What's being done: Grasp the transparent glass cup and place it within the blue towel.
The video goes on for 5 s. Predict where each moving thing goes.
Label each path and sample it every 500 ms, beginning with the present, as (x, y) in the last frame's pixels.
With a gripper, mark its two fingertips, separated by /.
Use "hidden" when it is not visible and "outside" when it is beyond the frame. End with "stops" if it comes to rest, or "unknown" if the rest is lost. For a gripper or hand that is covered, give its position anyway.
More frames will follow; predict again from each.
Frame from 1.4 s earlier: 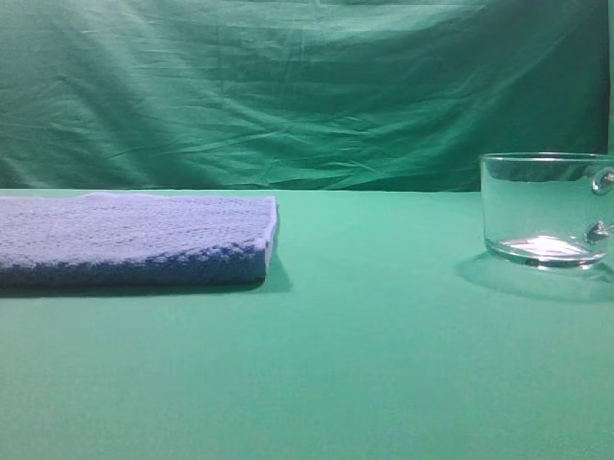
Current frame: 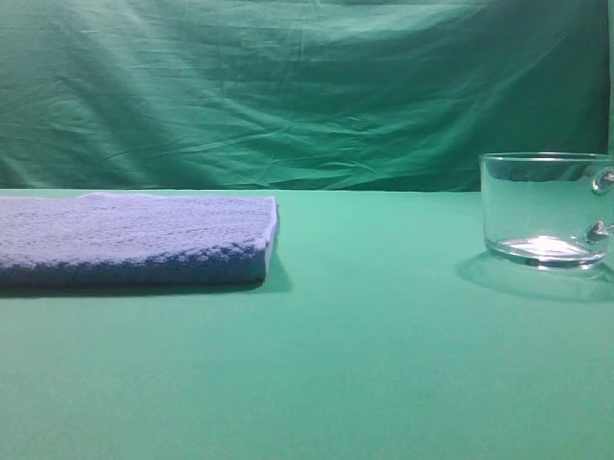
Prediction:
transparent glass cup: (548, 209) (548, 209) (548, 209) (548, 209) (548, 209) (548, 209) (524, 192) (347, 110) (152, 155) (60, 181) (61, 184)
black robot gripper: outside outside outside outside outside (587, 226)/(607, 236) (578, 230)/(604, 234) (390, 134)/(411, 139) (192, 185)/(215, 185) outside outside

